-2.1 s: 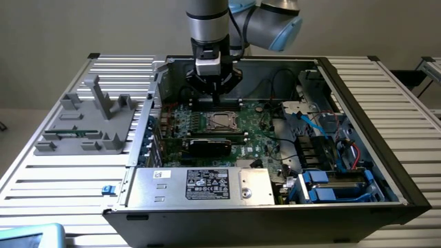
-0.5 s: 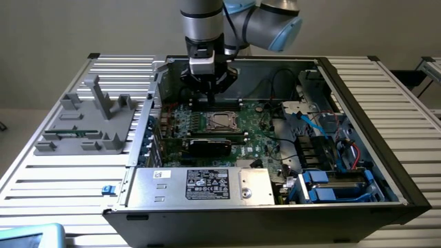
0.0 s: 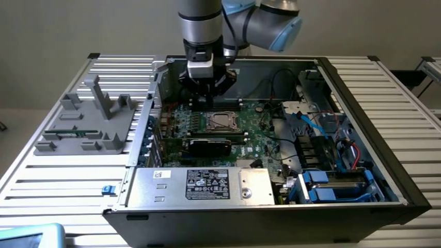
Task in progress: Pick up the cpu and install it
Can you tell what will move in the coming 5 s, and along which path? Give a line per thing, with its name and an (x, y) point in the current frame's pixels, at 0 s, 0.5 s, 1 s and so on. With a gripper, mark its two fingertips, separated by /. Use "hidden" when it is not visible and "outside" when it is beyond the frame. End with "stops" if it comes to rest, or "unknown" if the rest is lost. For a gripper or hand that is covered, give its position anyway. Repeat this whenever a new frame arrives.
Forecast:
gripper: (210, 106)/(211, 106) (210, 109)/(211, 109) (210, 110)/(211, 110) (210, 110)/(211, 110) (210, 108)/(211, 108) (210, 108)/(211, 108) (210, 112)/(211, 112) (210, 114)/(211, 114) (210, 116)/(211, 116) stops

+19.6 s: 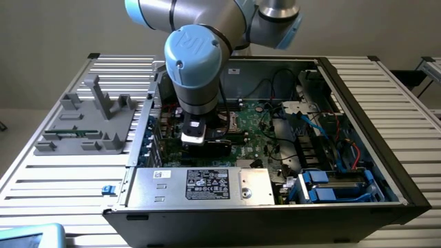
gripper: (203, 129)/(203, 129) (202, 129)/(203, 129) (202, 129)/(203, 129) (202, 129)/(203, 129) (202, 126)/(202, 126) (202, 120)/(203, 120) stops

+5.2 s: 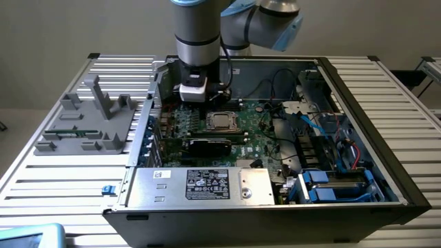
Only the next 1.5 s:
gripper: (204, 117)/(204, 117) (204, 117)/(204, 117) (206, 114)/(207, 114) (210, 111)/(211, 111)

